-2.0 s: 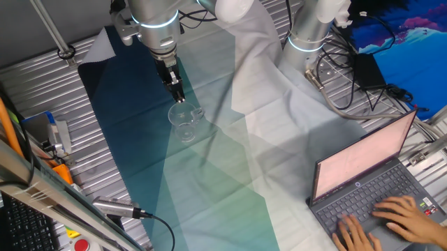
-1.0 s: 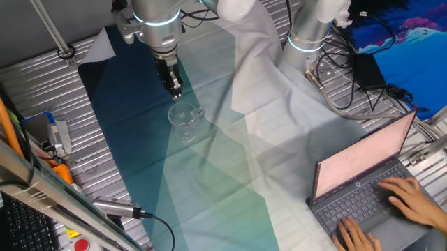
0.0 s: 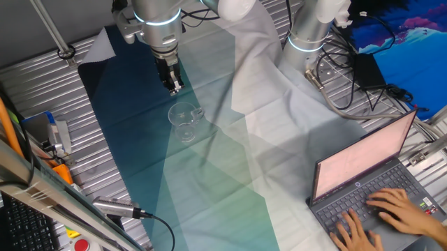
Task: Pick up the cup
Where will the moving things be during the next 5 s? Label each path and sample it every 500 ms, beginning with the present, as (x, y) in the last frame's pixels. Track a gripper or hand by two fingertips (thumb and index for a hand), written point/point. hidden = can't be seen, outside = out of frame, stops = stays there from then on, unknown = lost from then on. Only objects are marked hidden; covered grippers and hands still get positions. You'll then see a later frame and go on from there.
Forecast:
hand on the left: (370, 231)/(351, 209) (369, 236)/(353, 210) (368, 239)/(347, 218) stops
hand on the right: (380, 214)/(367, 202) (385, 217)/(370, 202) (391, 244)/(388, 234) (389, 243)/(384, 232) (389, 243)/(381, 232) (392, 246)/(378, 234) (393, 248)/(379, 236) (399, 248)/(391, 234) (401, 247)/(396, 233) (395, 244)/(390, 236) (397, 244)/(390, 233)
gripper: (173, 93)/(173, 93) (173, 93)/(173, 93) (171, 98)/(171, 98) (169, 98)/(169, 98) (168, 98)/(166, 97) (174, 109)/(165, 98) (178, 110)/(160, 91) (178, 110)/(159, 92) (180, 109)/(158, 92) (183, 109)/(159, 94) (188, 114)/(166, 97)

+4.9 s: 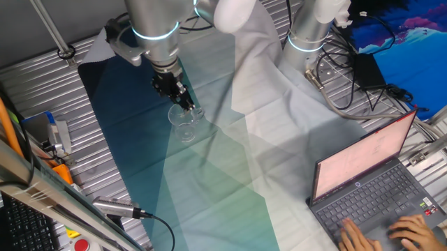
clear plastic cup: (185, 121) (185, 121) (185, 121) (185, 121) (185, 121) (185, 121) (185, 120) (184, 114) (184, 111) stops
hand on the right: (395, 244)/(389, 235) (405, 245)/(394, 226) outside outside outside outside outside outside outside outside outside
gripper: (187, 112)/(164, 96) (191, 118)/(171, 100) (194, 121)/(174, 103) (194, 123)/(174, 105) (194, 124)/(174, 105) (194, 124)/(174, 106) (193, 123)/(175, 106) (193, 116)/(175, 98) (194, 113)/(175, 94) stops

